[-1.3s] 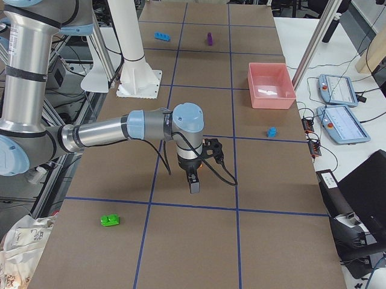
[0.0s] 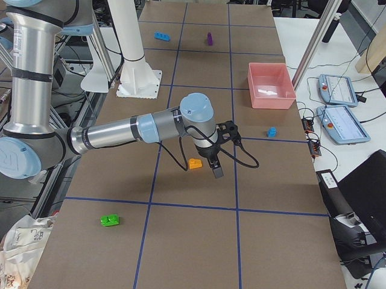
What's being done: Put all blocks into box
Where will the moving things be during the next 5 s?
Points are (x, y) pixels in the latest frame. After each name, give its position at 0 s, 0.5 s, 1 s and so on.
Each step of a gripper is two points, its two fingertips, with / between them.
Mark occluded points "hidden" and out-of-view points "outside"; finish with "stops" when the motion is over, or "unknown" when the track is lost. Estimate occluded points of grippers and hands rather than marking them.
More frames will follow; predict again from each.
orange block: (195, 164) (195, 164) (195, 164) (195, 164) (195, 164) (195, 163) (209, 145) (231, 115) (251, 92) (263, 88) (272, 85)
robot's right gripper: (211, 156)/(219, 175) (210, 152)/(220, 169) (202, 149)/(208, 166) (196, 151)/(199, 166) (194, 155)/(196, 169) (194, 160)/(195, 168) (199, 146)/(200, 151) (227, 110)/(229, 115) (252, 85)/(253, 90) (268, 79)/(268, 83) (269, 88)/(269, 91)

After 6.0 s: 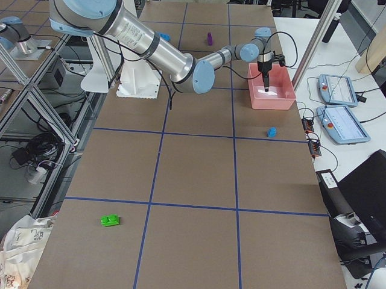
purple block: (210, 39) (210, 39) (210, 39) (210, 39) (210, 39) (210, 39) (210, 39) (210, 39) (212, 38) (217, 38) (235, 44)
robot's left gripper: outside outside (217, 1)/(210, 5) (213, 18)/(204, 21) (214, 29)/(205, 32) (215, 33)/(206, 36) (214, 35)/(205, 37) (212, 37)/(205, 39) (210, 38)/(207, 39) (213, 35)/(210, 37) (228, 36)/(228, 37)
robot's right gripper: (265, 83)/(266, 91) (260, 69)/(263, 78) (245, 88)/(249, 100) (231, 107)/(235, 120) (228, 109)/(233, 122) (228, 108)/(233, 121) (229, 107)/(234, 120) (229, 107)/(234, 120) (229, 107)/(234, 120) (230, 106)/(235, 119) (234, 109)/(239, 122)

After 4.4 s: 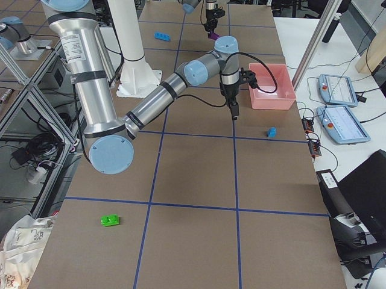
purple block: (214, 37) (233, 43) (251, 49) hidden hidden hidden (259, 86) stops
small blue block: (271, 132) (271, 132) (271, 132) (271, 132) (271, 132) (271, 132) (271, 132) (271, 131) (271, 131) (274, 118) (277, 101)
robot's left gripper: (212, 35)/(209, 37) (225, 36)/(225, 37) (246, 50)/(247, 51) (257, 67)/(258, 69) (254, 68)/(256, 73) (245, 62)/(244, 67) (237, 49)/(233, 52) (235, 47)/(231, 51) (235, 47)/(231, 51) (234, 48)/(230, 51) (234, 42)/(229, 45)
robot's right gripper: (229, 107)/(235, 119) (232, 108)/(238, 121) (243, 109)/(249, 122) (254, 114)/(260, 126) (258, 116)/(264, 129) (264, 116)/(268, 129) (270, 121)/(274, 133) (270, 125)/(273, 136) (269, 128)/(271, 135) (275, 122)/(277, 126) (283, 96)/(284, 101)

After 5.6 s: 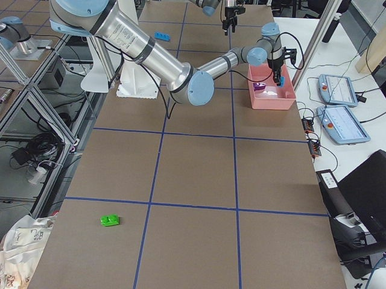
small blue block: (280, 81) (274, 85) (267, 89) (262, 93) stops
robot's left gripper: (232, 33)/(226, 36) (229, 31)/(222, 34) (222, 27)/(215, 29) (210, 21)/(203, 25) (194, 24)/(186, 28) (178, 31)/(171, 34) (170, 33)/(164, 38) (167, 36)/(163, 39) stops
robot's right gripper: (279, 81)/(279, 86) (271, 82)/(270, 86) (270, 75)/(268, 85) (263, 69)/(263, 79) (251, 73)/(251, 84) (239, 81)/(240, 93) (231, 87)/(232, 101) stops

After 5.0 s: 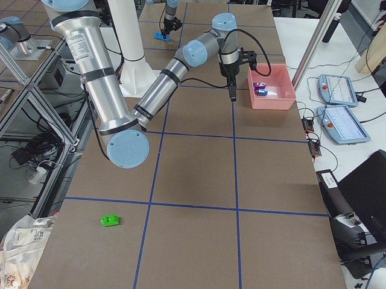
long blue block: (162, 37) (163, 36) (167, 36) (185, 38) (209, 41) (233, 44) (250, 50) (266, 57) (264, 75) (262, 80) (262, 80)
robot's left gripper: (167, 36)/(163, 39) (166, 37)/(164, 39) (169, 37)/(166, 38) (184, 40)/(182, 41) (204, 39)/(202, 40) (234, 42)/(233, 43) (256, 45)/(256, 47) (271, 53)/(271, 56) (269, 57)/(270, 61) (257, 52)/(258, 58) (237, 40)/(234, 46)
robot's right gripper: (232, 87)/(234, 101) (232, 87)/(234, 101) (232, 88)/(234, 101) (231, 90)/(234, 103) (230, 93)/(234, 106) (225, 104)/(229, 118) (215, 119)/(220, 134) (203, 135)/(208, 151) (188, 148)/(191, 166) (167, 162)/(168, 181) (143, 186)/(144, 206)

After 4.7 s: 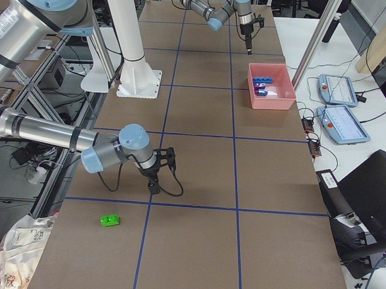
green block: (110, 220) (110, 220) (110, 220) (110, 220) (110, 220) (110, 220) (110, 220) (110, 220) (109, 220) (115, 216) (130, 206)
robot's left gripper: (249, 49)/(248, 54) (231, 32)/(226, 37) (229, 22)/(223, 27) (229, 20)/(222, 25) (228, 18)/(222, 23) (229, 17)/(222, 22) stops
robot's right gripper: (156, 173)/(158, 192) (135, 191)/(135, 212) (124, 202)/(122, 223) (115, 211)/(113, 232) (127, 206)/(125, 227) (123, 209)/(121, 230) (118, 210)/(118, 230) (115, 211)/(116, 226) (114, 212)/(114, 226) (112, 215)/(113, 222) (118, 207)/(119, 215)

